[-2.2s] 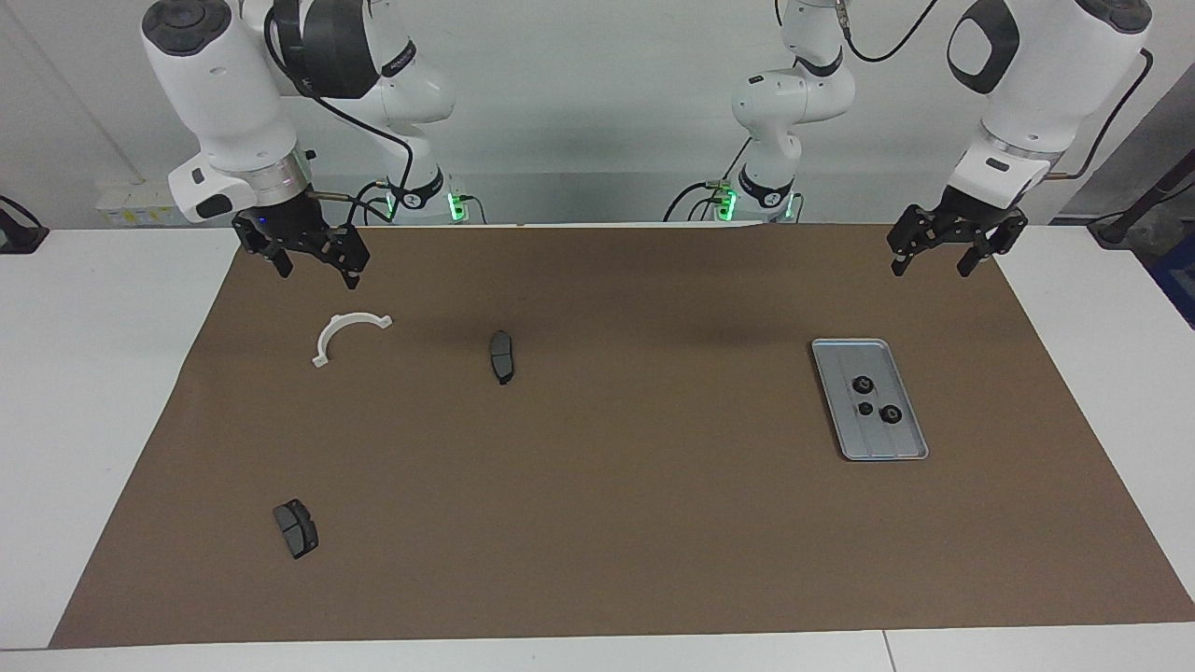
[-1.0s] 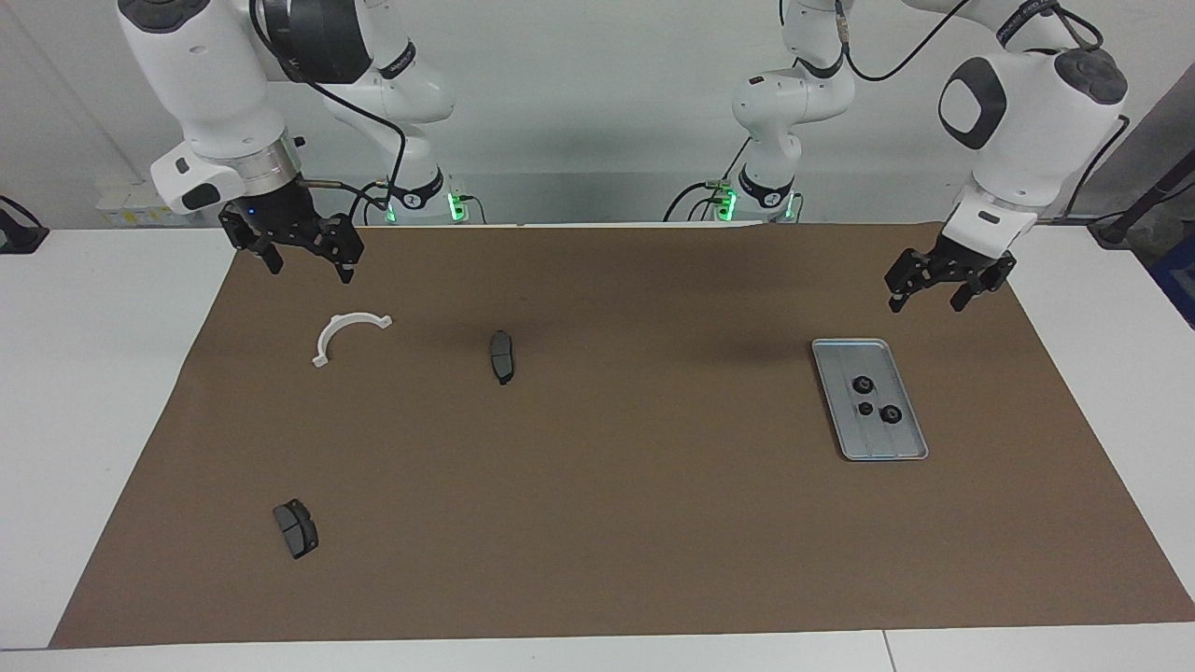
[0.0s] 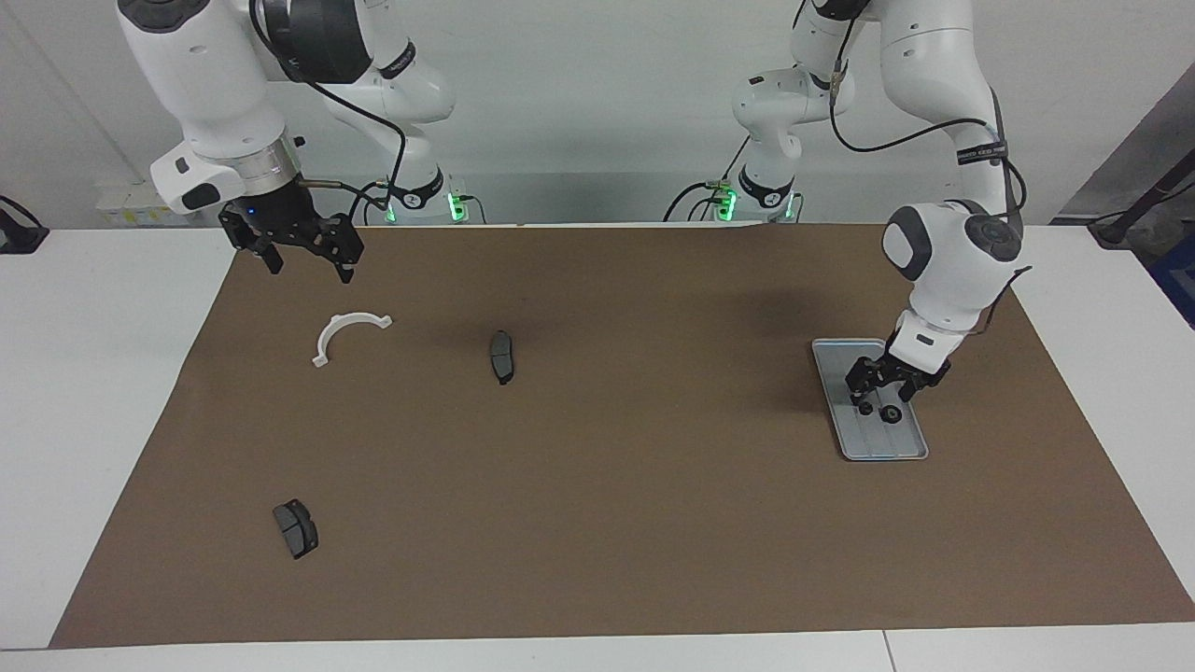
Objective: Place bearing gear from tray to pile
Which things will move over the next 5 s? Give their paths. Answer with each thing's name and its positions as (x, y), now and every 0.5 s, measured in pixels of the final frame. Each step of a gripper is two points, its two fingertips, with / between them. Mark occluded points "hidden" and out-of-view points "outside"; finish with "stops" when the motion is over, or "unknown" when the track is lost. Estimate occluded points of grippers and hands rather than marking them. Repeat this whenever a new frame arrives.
small black bearing gear: (864, 407) (864, 407) (864, 407) (865, 410) (866, 412) (744, 404) (661, 376) stops
robot's left gripper: (859, 403)/(904, 399) (857, 416)/(891, 413) (855, 413)/(879, 411) (861, 412)/(873, 411) (867, 418)/(879, 417) (742, 408)/(754, 407) (654, 380)/(668, 378) (665, 389)/(710, 379) (824, 412)/(868, 400) (871, 393)/(908, 381) (857, 390)/(885, 382)
robot's right gripper: (279, 269)/(344, 277) (279, 269)/(344, 277) (279, 269)/(344, 277) (279, 269)/(344, 277) (279, 268)/(345, 277) (281, 268)/(346, 277) (283, 272)/(349, 280) (352, 297)/(416, 303) (475, 337)/(534, 340) (564, 353)/(619, 354) (617, 367)/(669, 366)

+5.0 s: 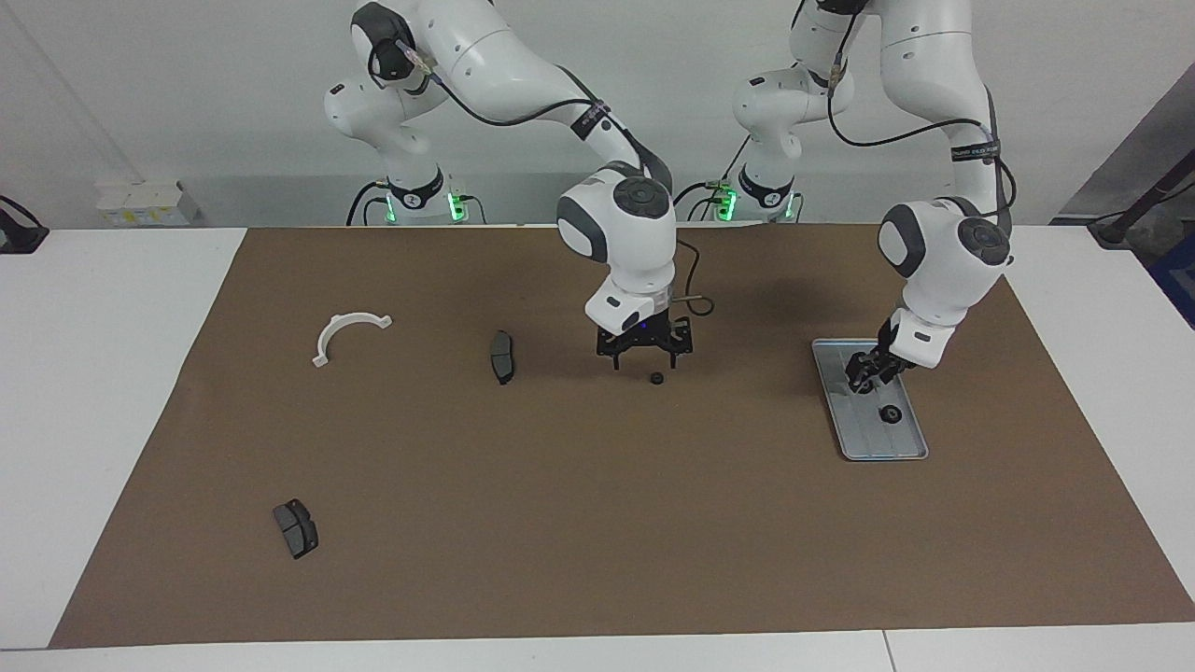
small black bearing gear: (657, 377) (657, 377) (657, 377) (657, 377) (645, 386) (525, 399) (404, 410) (341, 409) (329, 411) stops
large black bearing gear: (863, 385) (863, 385) (866, 390) (846, 397) (808, 398) (709, 381) (638, 359) (624, 374) stops
robot's left gripper: (856, 390)/(884, 381) (852, 388)/(870, 384) (866, 394)/(881, 390) (845, 401)/(861, 397) (805, 401)/(821, 397) (705, 386)/(721, 382) (626, 357)/(648, 354) (665, 379)/(709, 366) (833, 410)/(876, 395) (891, 408)/(929, 396) (882, 425)/(915, 414)
robot's right gripper: (620, 368)/(672, 366) (644, 374)/(687, 371) (643, 378)/(677, 376) (645, 382)/(670, 380) (638, 388)/(651, 388) (520, 400)/(533, 401) (396, 411)/(410, 412) (335, 410)/(348, 411) (314, 409)/(340, 410) (359, 410)/(410, 408) (495, 380)/(547, 380)

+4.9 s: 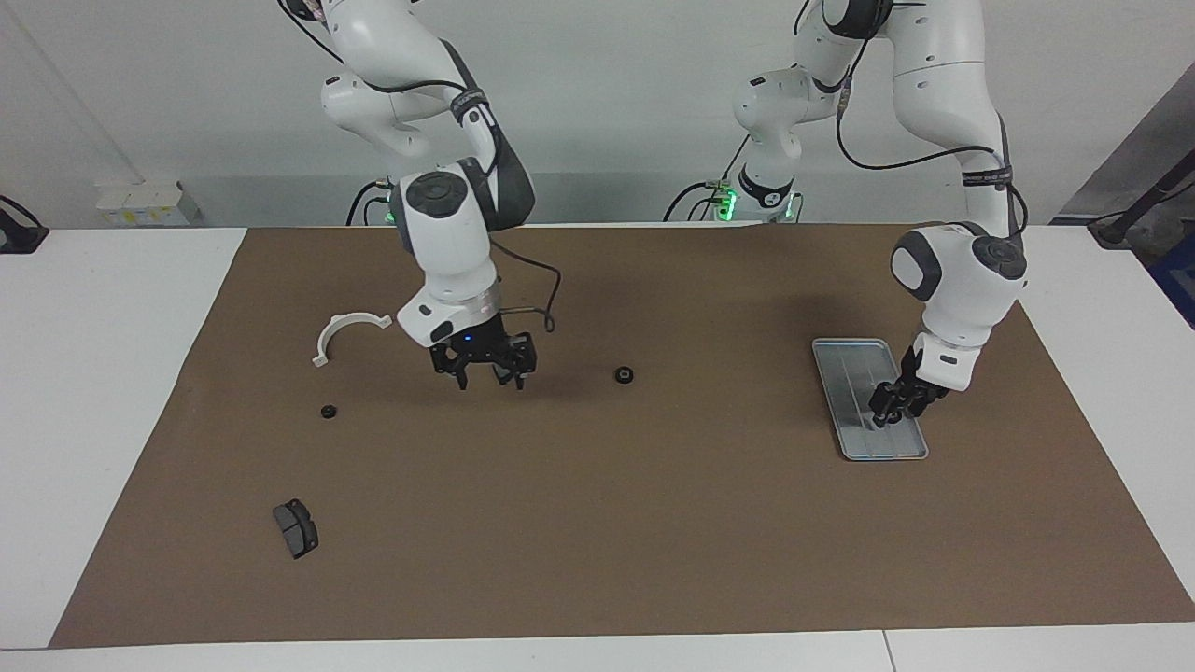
large black bearing gear: (624, 375) (624, 375) (624, 375) (624, 375) (611, 382) (513, 401) (442, 396) (432, 392) stops
large black bearing gear: (891, 414) (891, 414) (885, 414) (874, 424) (807, 422) (695, 400) (637, 380) stops
robot's left gripper: (882, 425)/(916, 414) (879, 423)/(904, 415) (882, 421)/(897, 416) (874, 430)/(891, 426) (803, 429)/(819, 423) (690, 408)/(706, 402) (611, 377)/(643, 370) (694, 394)/(739, 378) (845, 353)/(894, 335) (868, 292)/(922, 276) (868, 295)/(922, 279)
robot's right gripper: (465, 386)/(517, 386) (573, 371)/(623, 372) (605, 381)/(648, 382) (611, 378)/(645, 379) (603, 387)/(620, 389) (502, 404)/(521, 407) (432, 400)/(450, 401) (409, 394)/(448, 395) (485, 372)/(538, 373) (571, 365)/(622, 366) (609, 374)/(657, 375)

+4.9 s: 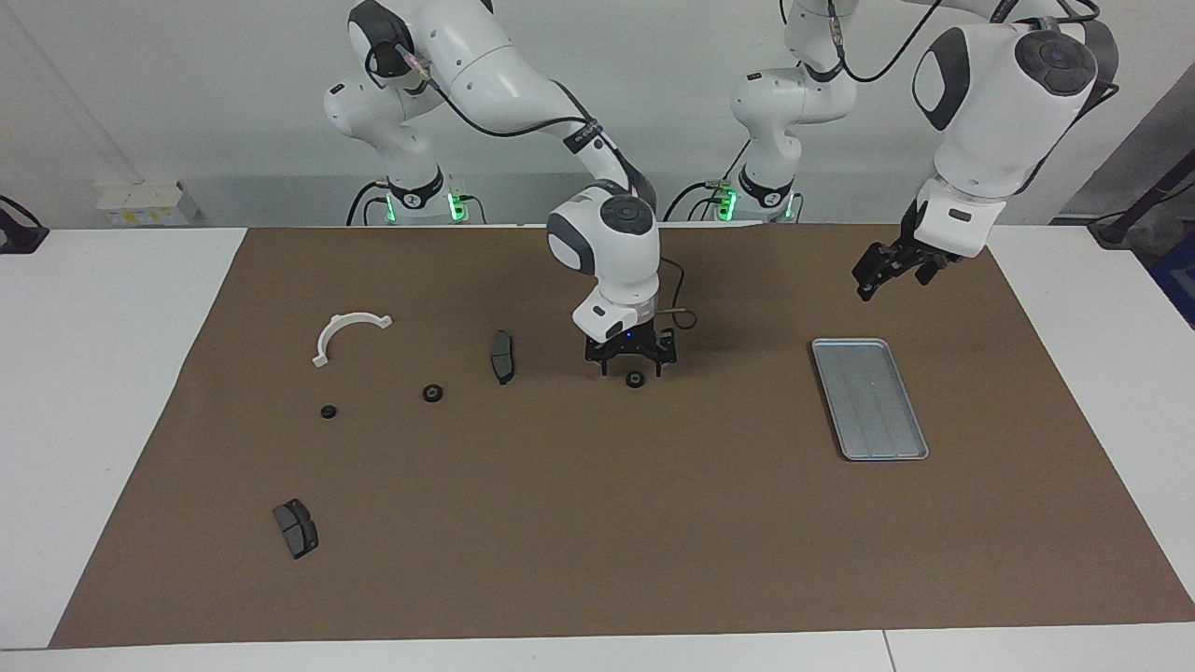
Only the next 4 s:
large black bearing gear: (635, 379) (635, 379) (631, 379) (559, 406) (428, 436) (381, 457) stops
robot's right gripper: (606, 373)/(655, 374) (617, 379)/(647, 380) (622, 382)/(640, 383) (555, 411)/(574, 413) (409, 435)/(430, 437) (370, 457)/(391, 458) (337, 440)/(395, 444) (300, 362)/(363, 369) (260, 284)/(326, 294)

